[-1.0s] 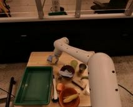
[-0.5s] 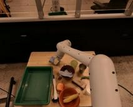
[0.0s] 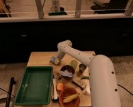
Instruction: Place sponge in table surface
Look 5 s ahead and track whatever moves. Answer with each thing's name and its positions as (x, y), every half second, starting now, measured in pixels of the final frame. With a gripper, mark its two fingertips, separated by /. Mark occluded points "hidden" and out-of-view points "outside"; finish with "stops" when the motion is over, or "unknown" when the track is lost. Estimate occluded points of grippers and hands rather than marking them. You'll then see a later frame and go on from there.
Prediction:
robot's right gripper: (55, 66)/(59, 57) (55, 65)/(58, 56) (54, 65)/(57, 55) stops

